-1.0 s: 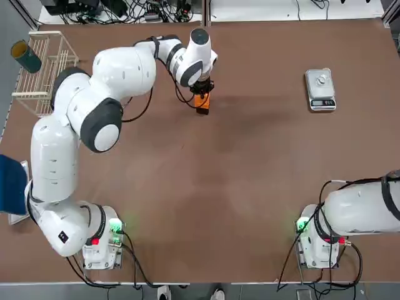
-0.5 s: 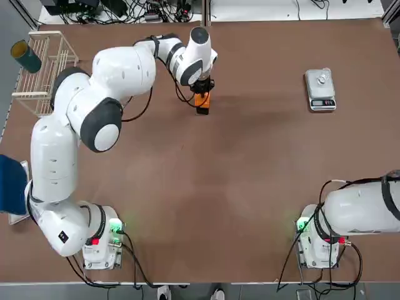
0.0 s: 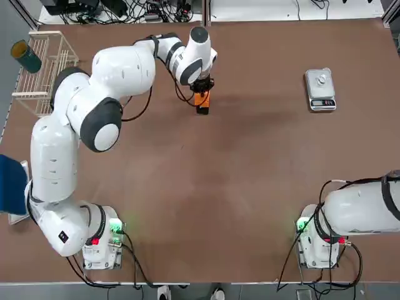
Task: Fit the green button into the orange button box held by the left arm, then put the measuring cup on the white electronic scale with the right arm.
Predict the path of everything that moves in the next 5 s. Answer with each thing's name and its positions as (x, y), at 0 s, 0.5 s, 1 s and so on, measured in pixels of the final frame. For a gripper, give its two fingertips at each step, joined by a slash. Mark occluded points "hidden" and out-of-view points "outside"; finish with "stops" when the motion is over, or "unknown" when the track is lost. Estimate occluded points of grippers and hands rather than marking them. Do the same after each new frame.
left gripper: (201, 96)/(204, 96) (201, 95)/(204, 95) (201, 95)/(204, 95) (201, 95)/(204, 95) (201, 94)/(204, 94) (201, 92)/(204, 92) (201, 89)/(204, 89) (183, 59)/(186, 59) (153, 24)/(157, 24) outside outside

